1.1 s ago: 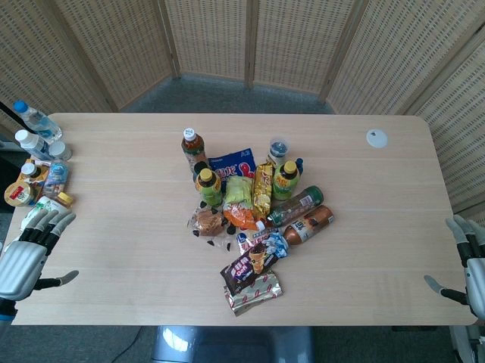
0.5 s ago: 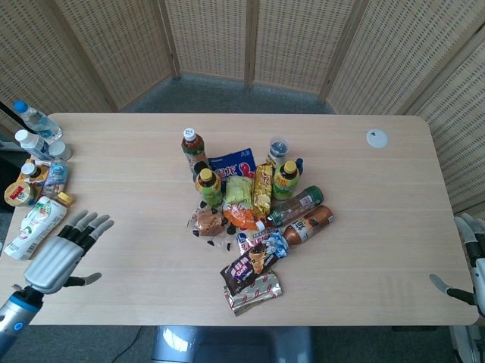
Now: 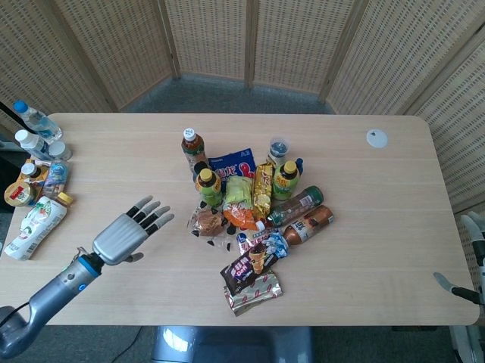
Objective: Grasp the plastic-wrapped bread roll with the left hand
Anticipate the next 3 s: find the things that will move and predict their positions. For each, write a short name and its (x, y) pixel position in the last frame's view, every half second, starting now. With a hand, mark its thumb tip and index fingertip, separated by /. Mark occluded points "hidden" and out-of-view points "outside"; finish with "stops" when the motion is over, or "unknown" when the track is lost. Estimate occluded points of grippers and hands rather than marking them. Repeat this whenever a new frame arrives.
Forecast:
plastic-wrapped bread roll: (211, 224) (211, 224) (211, 224) (213, 228) (207, 232) (202, 222) (202, 210)
left robot hand: (142, 255)/(174, 216) (177, 240)/(203, 216) (196, 234)/(214, 213) (199, 240)/(212, 223) (196, 244)/(209, 225) (190, 237)/(203, 216) (186, 228)/(198, 204)
right robot hand: (434, 273)/(462, 216) (439, 271)/(468, 214) (444, 270)/(477, 213) stops

